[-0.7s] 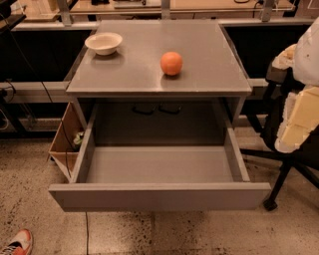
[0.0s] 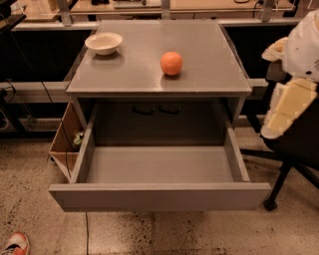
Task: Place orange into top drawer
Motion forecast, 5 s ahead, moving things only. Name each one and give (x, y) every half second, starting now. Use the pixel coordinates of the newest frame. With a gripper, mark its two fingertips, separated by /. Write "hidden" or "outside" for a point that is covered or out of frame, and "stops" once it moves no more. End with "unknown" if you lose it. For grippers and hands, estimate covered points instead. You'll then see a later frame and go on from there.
white robot gripper with yellow fingers: (268, 135)/(264, 56) (253, 121)/(252, 48) (239, 108)/(240, 39) (233, 101)/(236, 37) (226, 95)/(233, 36) (206, 86)/(222, 44) (204, 84)/(220, 44) (191, 82)/(210, 45) (177, 80)/(199, 45) (167, 78)/(189, 47) (162, 74)/(179, 51)

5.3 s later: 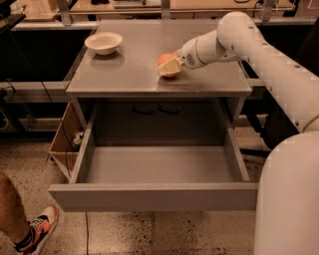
orange: (169, 65) (170, 63) (183, 68) (193, 80) (189, 103) (191, 116) (188, 132) (183, 143) (182, 146) (183, 151) (183, 156)
white robot gripper with yellow fingers: (159, 72)/(172, 54) (161, 68)/(172, 53) (176, 76)/(182, 56) (189, 92)/(189, 66) (186, 115)/(183, 88) (187, 128)/(186, 104) (183, 144)/(185, 121) (179, 154)/(180, 131) (177, 158)/(178, 134) (180, 163)/(179, 131) (182, 169)/(180, 128)

